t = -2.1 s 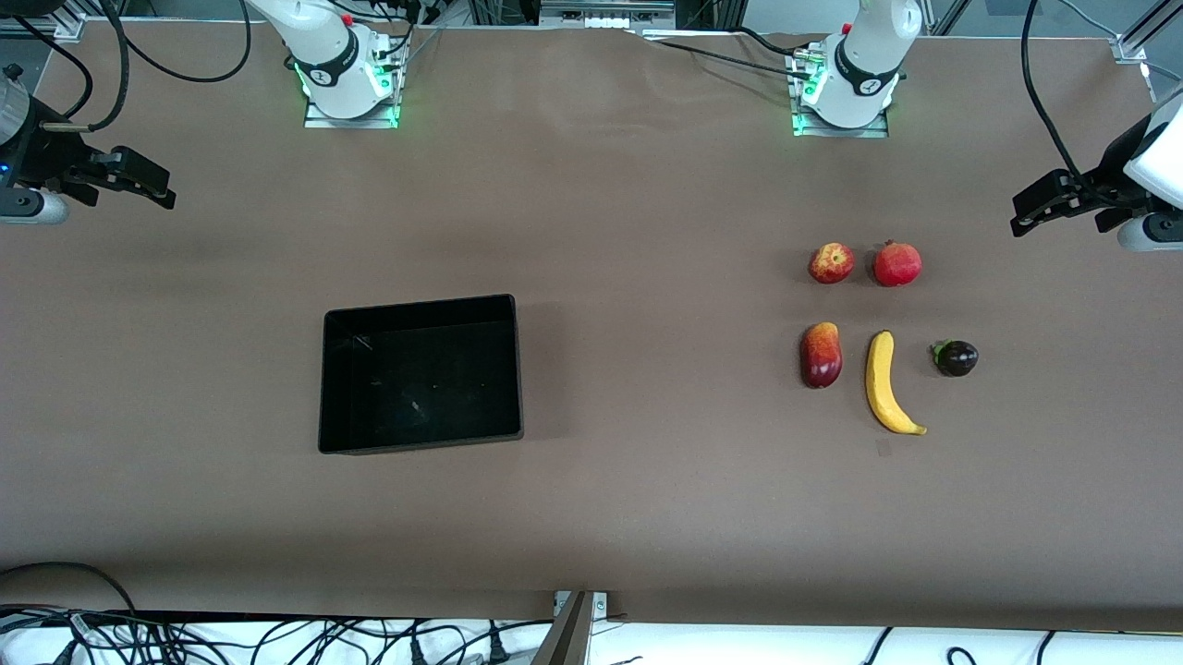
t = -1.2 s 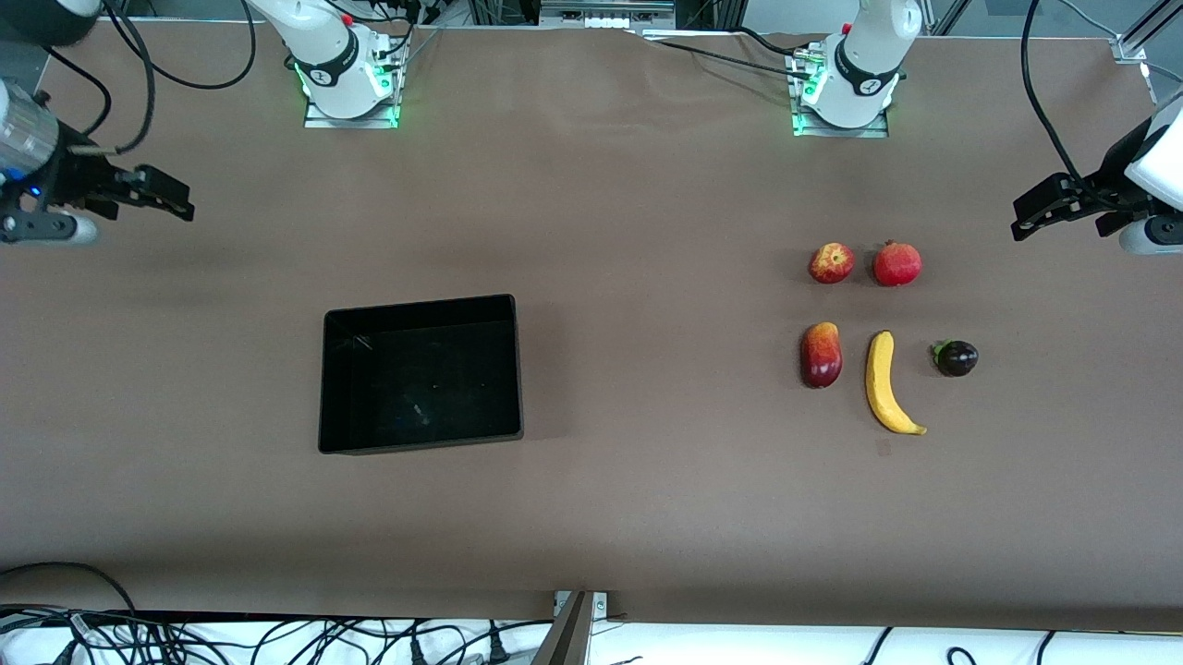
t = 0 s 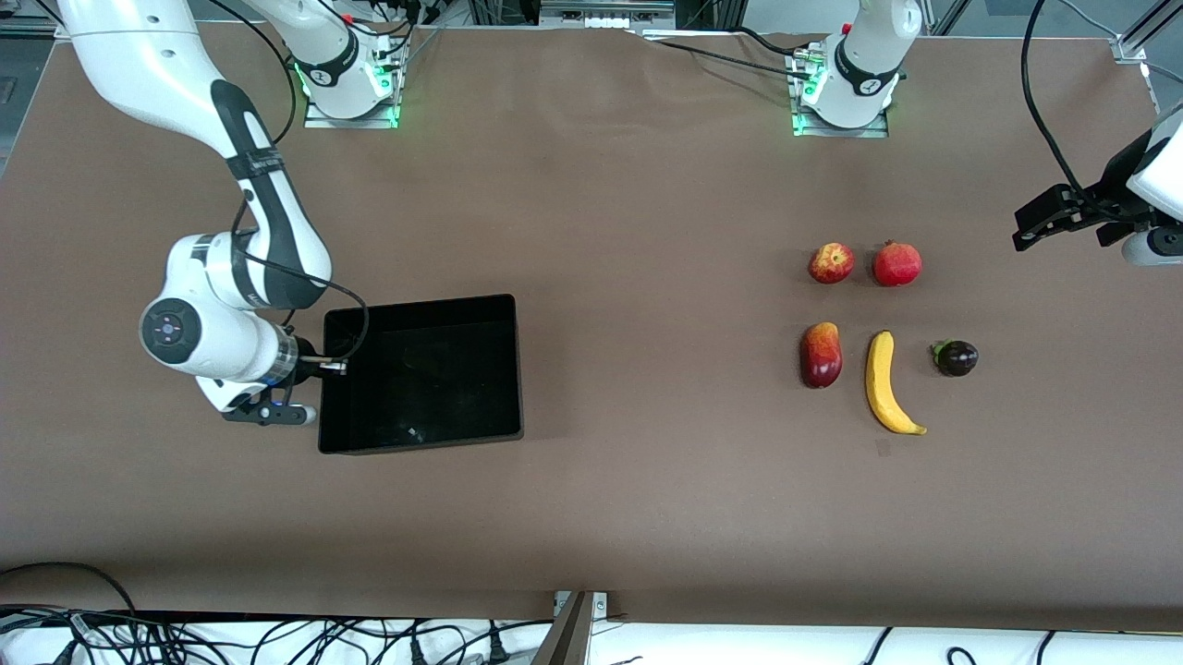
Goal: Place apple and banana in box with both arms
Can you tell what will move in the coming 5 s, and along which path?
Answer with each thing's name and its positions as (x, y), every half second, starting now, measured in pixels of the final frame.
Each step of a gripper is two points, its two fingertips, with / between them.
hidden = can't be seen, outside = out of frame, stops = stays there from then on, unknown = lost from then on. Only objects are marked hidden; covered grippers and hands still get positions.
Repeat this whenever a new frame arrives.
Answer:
black box: (422, 373) (460, 382) (592, 342) (675, 312) (695, 303) stops
robot's left gripper: (1019, 244)/(1097, 240) (1024, 244)/(1102, 240) (1030, 245)/(1107, 240) (1032, 246)/(1109, 240) (1041, 250)/(1117, 243) (1031, 263)/(1107, 256) (1017, 277)/(1093, 272) (1024, 271)/(1101, 266) (993, 307)/(1063, 303) (919, 371)/(973, 365) (870, 371)/(918, 366)
robot's right gripper: (326, 371)/(339, 372) (366, 370)/(369, 370) (503, 330)/(506, 330) (587, 299)/(590, 299) (571, 303)/(602, 303) (373, 315)/(433, 316) (170, 272)/(235, 268) (167, 260)/(235, 254) (147, 252)/(214, 247) (99, 211)/(172, 210) (91, 212)/(165, 212)

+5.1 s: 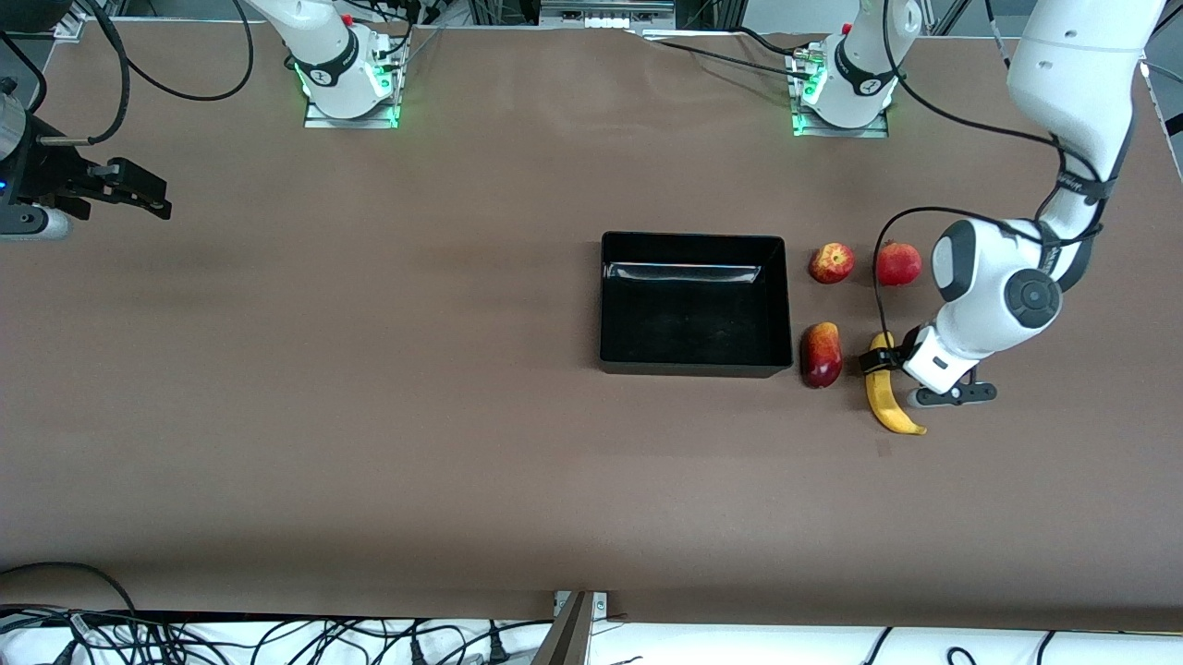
yellow banana: (885, 388) (897, 390) (893, 388) (799, 362) (672, 324) (649, 320) (637, 322) stops
robot's left gripper: (866, 371)/(913, 367) (860, 373)/(891, 370) (893, 379)/(911, 378) (770, 341)/(788, 342) (642, 293)/(659, 296) (633, 295)/(650, 298) (628, 308)/(662, 313) (749, 304)/(802, 307) (829, 293)/(875, 300) (816, 263)/(860, 272) (818, 257)/(849, 264)

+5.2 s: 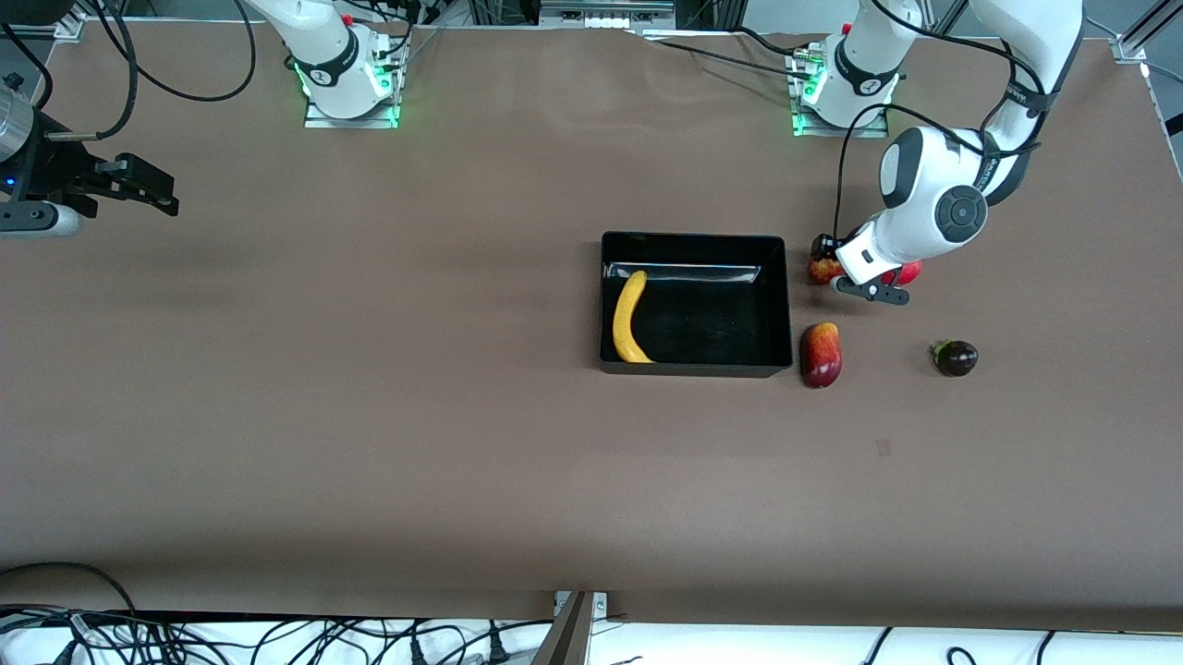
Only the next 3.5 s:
red-yellow apple: (830, 264) (846, 283) (769, 293) (737, 304) stops
robot's left gripper: (817, 258)/(846, 264) (839, 274)/(874, 282) (745, 282)/(778, 287) (717, 294)/(748, 299) (721, 296)/(752, 301) (713, 297)/(760, 306) (757, 297)/(810, 304) (870, 250)/(928, 253)
robot's right gripper: (98, 210)/(172, 209) (97, 210)/(172, 209) (97, 210)/(172, 209) (97, 210)/(172, 208) (99, 208)/(174, 206) (106, 207)/(180, 205) (107, 205)/(181, 202) (125, 205)/(198, 200)

